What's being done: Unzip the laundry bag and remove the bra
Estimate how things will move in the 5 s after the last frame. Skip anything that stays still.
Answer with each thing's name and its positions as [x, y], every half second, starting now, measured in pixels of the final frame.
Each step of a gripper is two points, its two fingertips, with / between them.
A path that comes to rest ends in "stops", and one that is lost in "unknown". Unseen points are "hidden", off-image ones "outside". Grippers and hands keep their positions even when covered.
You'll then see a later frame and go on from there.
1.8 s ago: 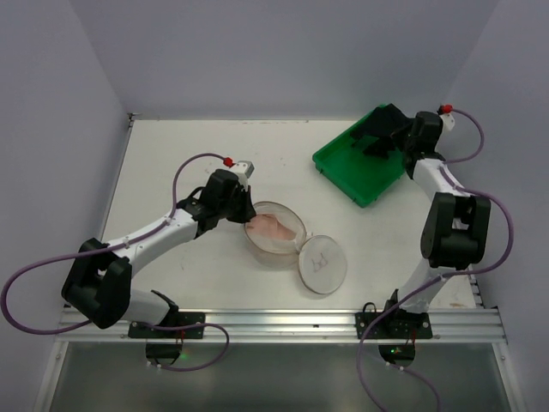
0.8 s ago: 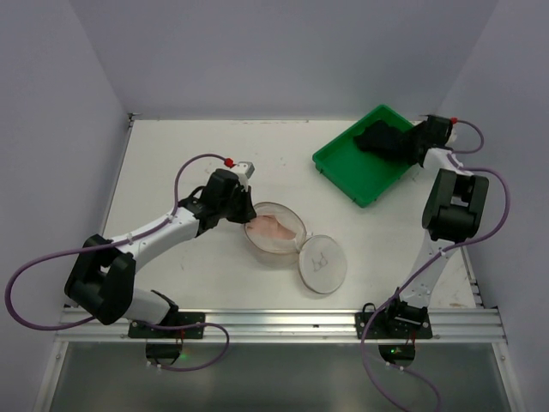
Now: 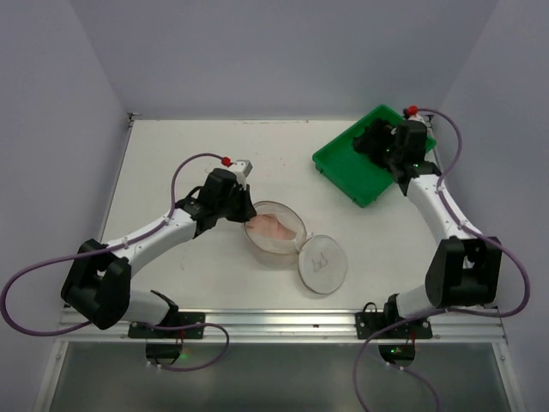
pink bra: [270, 227] [269, 228] [268, 228] [267, 228] [265, 228] [264, 228] [265, 228] [265, 226] [270, 216] [271, 204] [270, 192]
round white mesh laundry bag: [294, 247] [294, 246] [293, 246] [292, 245] [290, 244] [290, 245] [290, 247] [287, 245] [276, 242] [277, 242] [282, 244]
robot's left gripper: [255, 212]/[255, 212] [253, 212]/[253, 212] [250, 213]/[250, 213] [249, 219]/[249, 219] [248, 217]/[248, 217] [248, 217]/[248, 217] [244, 218]/[244, 218] [243, 218]/[243, 218] [242, 224]/[242, 224] stops
robot's right gripper: [354, 144]/[376, 157] [282, 202]/[300, 198] [255, 227]/[271, 224] [243, 232]/[262, 229] [244, 232]/[253, 231] [256, 229]/[257, 229] [257, 234]/[258, 234] [261, 232]/[262, 232] [268, 222]/[268, 222] [264, 211]/[264, 211] [262, 196]/[263, 196]

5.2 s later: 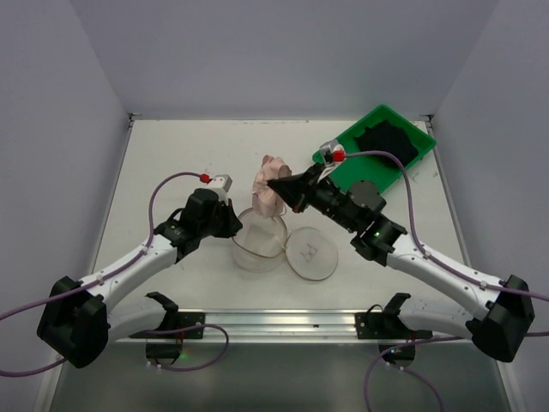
pink bra: [269, 186] [341, 139] [363, 149] [371, 157] [365, 162] [358, 168] stops
robot's left gripper: [241, 224]/[241, 224] [241, 224]/[241, 224] [241, 224]/[241, 224] [242, 222]/[242, 222] [242, 221]/[242, 221] [243, 223]/[243, 223] [242, 226]/[242, 226] [239, 241]/[239, 241] stops
robot's right gripper: [270, 181]/[271, 181] [347, 122]/[347, 122] [366, 132]/[366, 132] [370, 141]/[370, 141] [354, 154]/[363, 159] [347, 144]/[368, 155] [317, 206]/[338, 211] [323, 235]/[341, 242] [323, 249]/[341, 256] [326, 253]/[326, 253] [338, 215]/[338, 215]

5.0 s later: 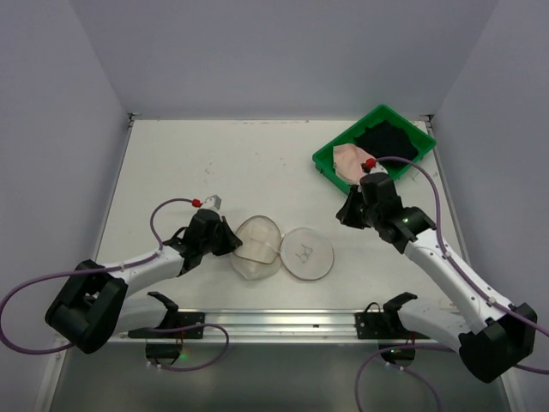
round white mesh laundry bag: [282, 251] [282, 250] [278, 249] [276, 247] [277, 243] [270, 234] [253, 238] [249, 244] [255, 241] [264, 239] [270, 234]
robot's left gripper: [241, 241]/[241, 241] [239, 238]/[239, 238] [235, 238]/[235, 238] [234, 238]/[234, 238] [234, 238]/[234, 238] [233, 238]/[233, 238] [233, 236]/[233, 236] [228, 246]/[228, 246] [221, 247]/[224, 245] [212, 255]/[221, 251] [199, 236]/[224, 226]
robot's right gripper: [338, 215]/[338, 215] [324, 238]/[337, 240] [321, 255]/[335, 257] [321, 253]/[322, 253] [328, 235]/[329, 235] [310, 210]/[311, 210] [271, 215]/[271, 215] [234, 235]/[235, 234] [228, 247]/[229, 247] [230, 248]/[239, 247] [225, 224]/[251, 219]

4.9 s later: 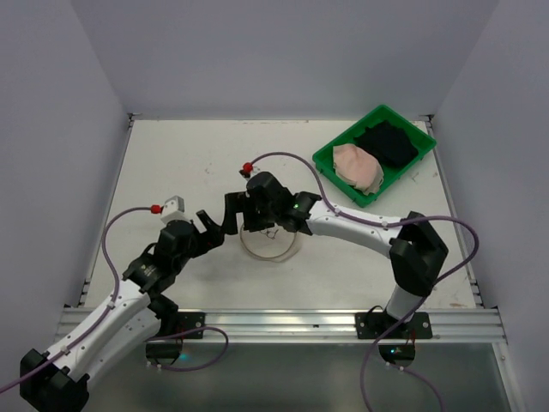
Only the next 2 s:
robot's left gripper: [199, 239]/[223, 229] [190, 220]/[218, 212] [153, 208]/[185, 200] [124, 215]/[156, 207] [121, 218]/[153, 209]
robot's right gripper: [223, 229]/[248, 224] [307, 193]/[335, 196] [378, 194]/[409, 201] [411, 218]/[443, 221] [416, 222]/[449, 224]

